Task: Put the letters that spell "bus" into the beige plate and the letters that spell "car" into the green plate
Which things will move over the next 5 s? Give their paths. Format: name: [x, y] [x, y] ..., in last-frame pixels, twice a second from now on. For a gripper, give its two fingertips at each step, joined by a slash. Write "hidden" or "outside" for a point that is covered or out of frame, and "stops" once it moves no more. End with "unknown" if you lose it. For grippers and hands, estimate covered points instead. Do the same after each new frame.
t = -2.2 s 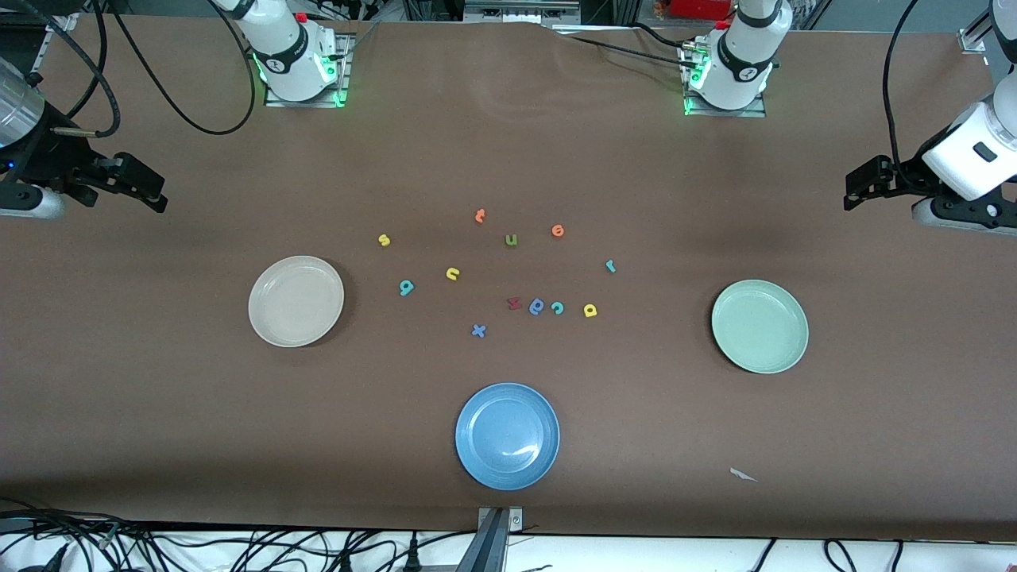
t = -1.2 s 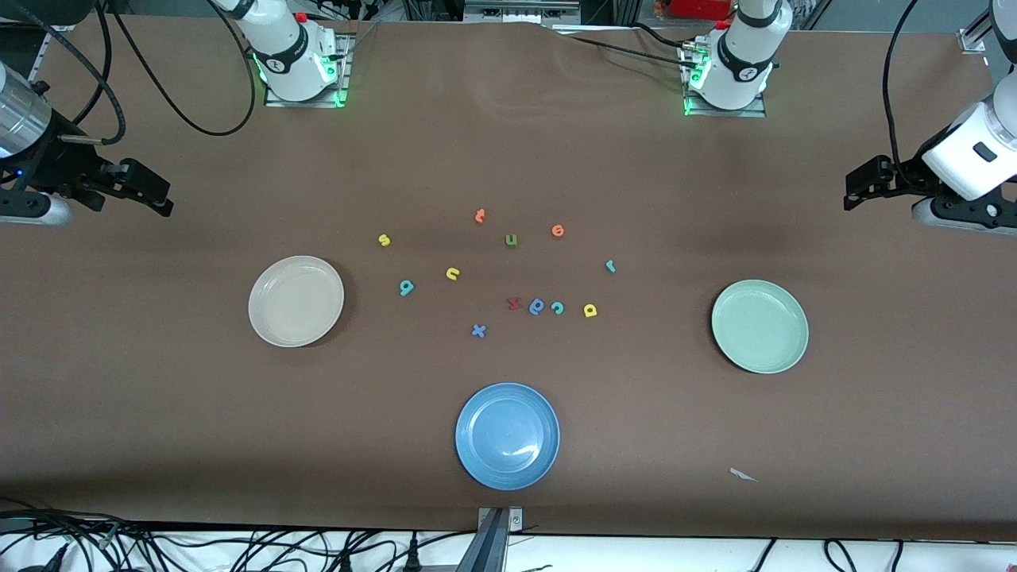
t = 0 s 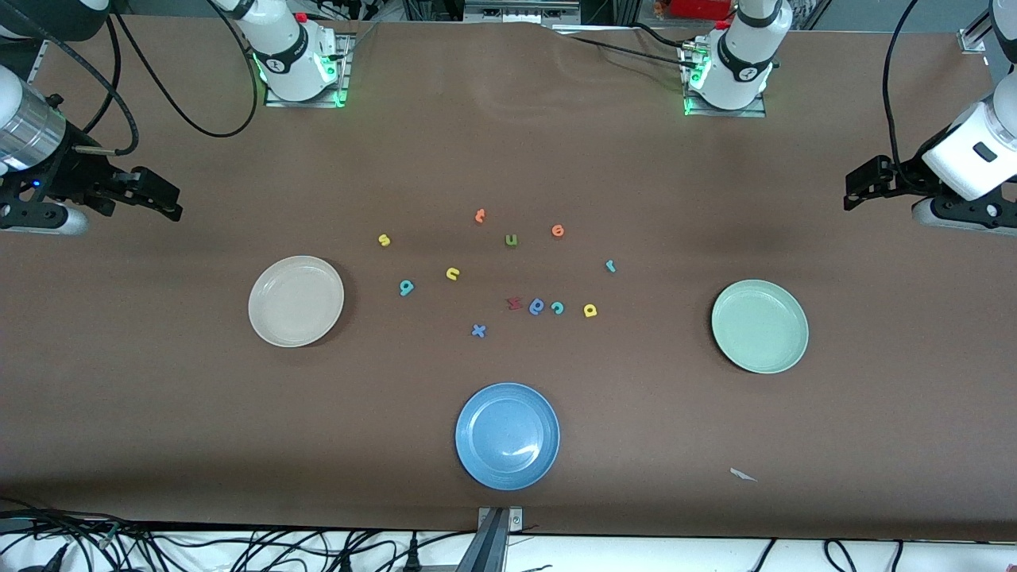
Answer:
robot's right gripper: [116, 211]/[177, 216] [116, 211]/[177, 216] [116, 210]/[177, 215] [114, 211]/[175, 216] [108, 212]/[168, 218] [106, 213]/[166, 220] [107, 215]/[167, 222] [109, 217]/[169, 224] [158, 230]/[216, 233] [260, 244]/[313, 248] [325, 266]/[372, 277]

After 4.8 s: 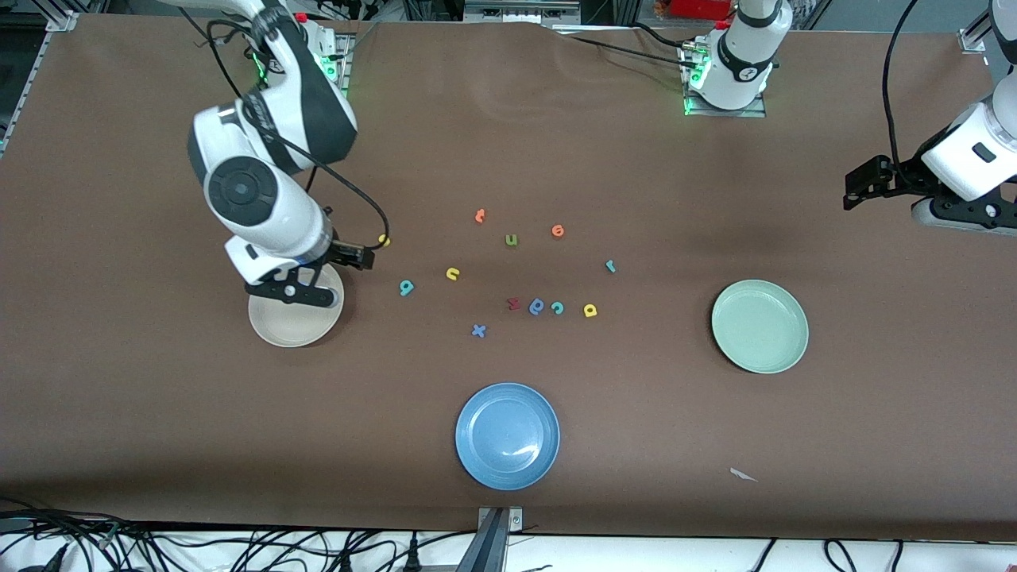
teal letter b: [405, 288] hidden hidden hidden hidden hidden hidden hidden [321, 296] stops
robot's left gripper: [842, 206]/[905, 214] [842, 204]/[904, 212] [841, 204]/[903, 212] [829, 218]/[889, 225] [773, 253]/[825, 261] [651, 279]/[697, 281] [604, 270]/[645, 268] [594, 273]/[632, 269] [591, 268]/[620, 264] [594, 268]/[616, 265] [597, 268]/[611, 266]
robot's right gripper: [307, 255]/[358, 264] [355, 279]/[396, 294] [386, 283]/[417, 301] [392, 278]/[415, 291] [398, 283]/[408, 289] [332, 281]/[344, 286] [307, 285]/[325, 291] [323, 273]/[362, 289] [366, 251]/[398, 271] [365, 230]/[390, 248] [371, 233]/[390, 246]

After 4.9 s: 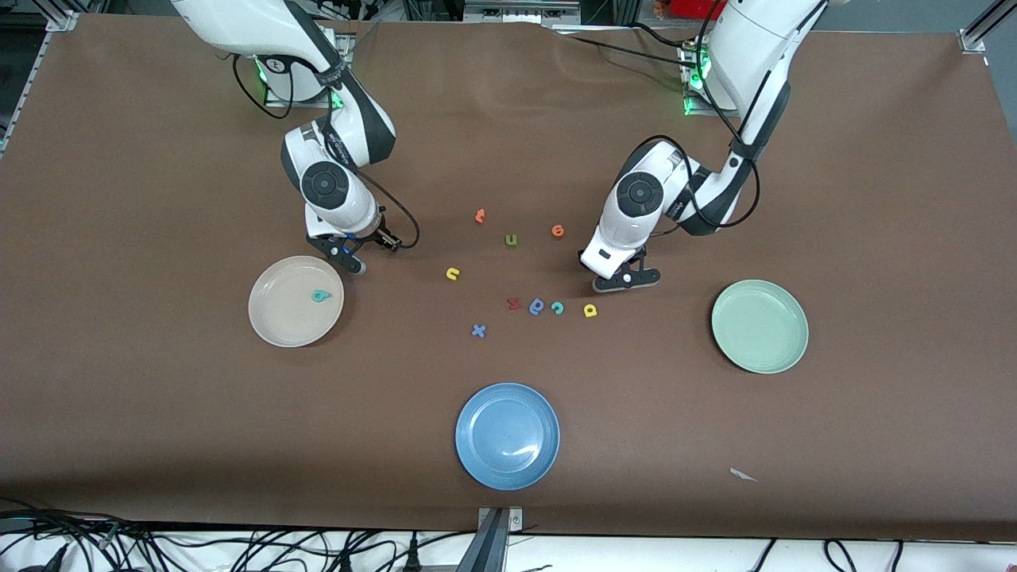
robot's left gripper: [596, 268]/[612, 266] [598, 267]/[608, 266] [600, 267]/[607, 266] [643, 289]/[651, 288] [716, 315]/[724, 316] [747, 322]/[769, 333] [661, 323]/[702, 333] [593, 317]/[634, 317] [571, 314]/[606, 310] [577, 315]/[602, 312] [581, 312]/[597, 310]
robot's right gripper: [370, 231]/[390, 246] [376, 237]/[390, 247] [371, 239]/[380, 245] [315, 260]/[326, 265] [296, 264]/[317, 273] [324, 257]/[359, 274] [411, 253]/[437, 270] [442, 267]/[465, 283] [443, 268]/[465, 283] [449, 272]/[458, 279] [409, 277]/[419, 283]

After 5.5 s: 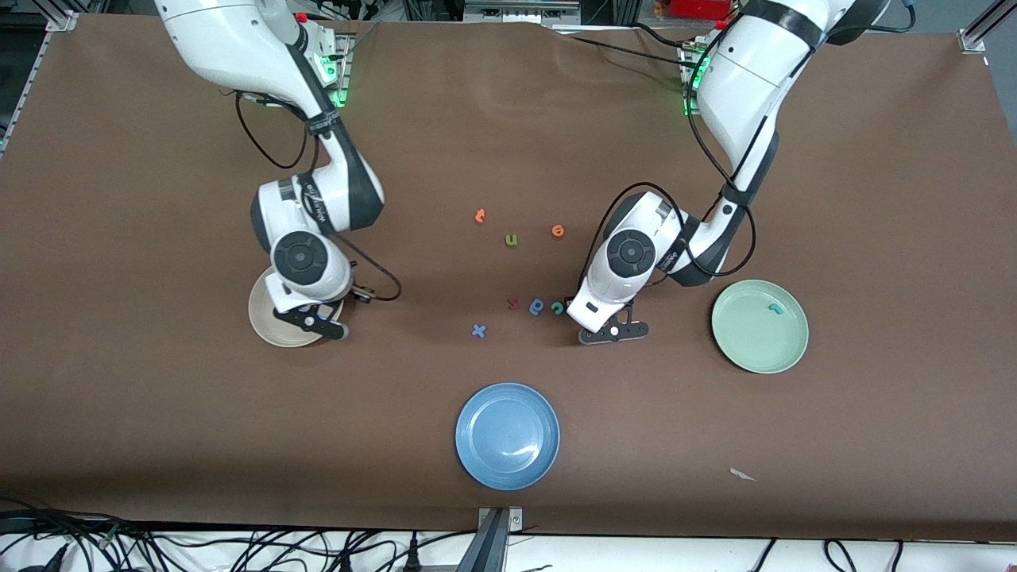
robot's left gripper: [584, 311]/[596, 310] [632, 317]/[645, 318] [720, 326]/[733, 331] [723, 323]/[750, 336] [645, 328]/[687, 338] [577, 317]/[619, 319] [549, 309]/[588, 309] [545, 312]/[580, 311] stops
robot's right gripper: [337, 288]/[349, 293] [299, 292]/[312, 295] [286, 291]/[311, 297] [272, 275]/[317, 285] [241, 245]/[295, 248] [192, 233]/[250, 232] [137, 204]/[199, 205] [107, 181]/[170, 183] [107, 181]/[170, 182] [107, 191]/[169, 192] [105, 196]/[168, 198]

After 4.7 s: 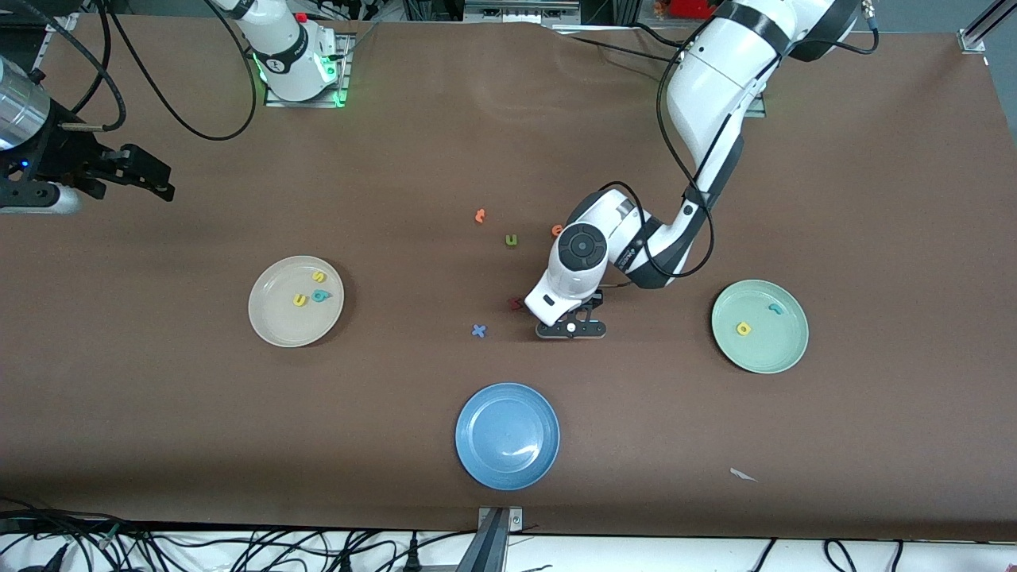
robot's left gripper: [550, 308]/[573, 308] [552, 306]/[574, 306] [553, 306]/[574, 306] [552, 305]/[574, 305] [551, 305]/[573, 305] [546, 301]/[568, 300] [548, 302]/[570, 301] [550, 301]/[570, 301] [552, 301]/[565, 300] [554, 302]/[566, 301] [604, 313]/[617, 314]

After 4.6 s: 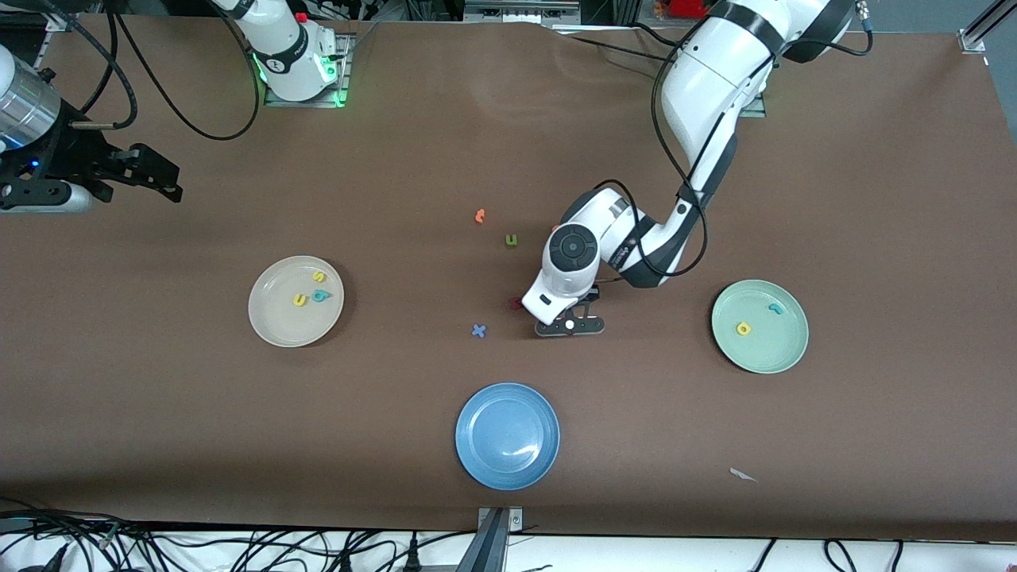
robot's left gripper: [556, 303]/[568, 303] [617, 315]/[630, 315] [711, 324]/[724, 328] [749, 318]/[767, 328] [759, 317]/[804, 336] [789, 309]/[841, 320] [836, 260]/[895, 267] [846, 224]/[909, 231] [837, 222]/[900, 227] stops
robot's right gripper: [114, 197]/[178, 197] [115, 197]/[178, 197] [116, 197]/[179, 197] [124, 197]/[187, 195] [129, 196]/[193, 194] [129, 196]/[193, 194] [129, 196]/[192, 194] [129, 196]/[192, 194] [130, 196]/[194, 194] [130, 196]/[194, 194] [139, 196]/[202, 193]

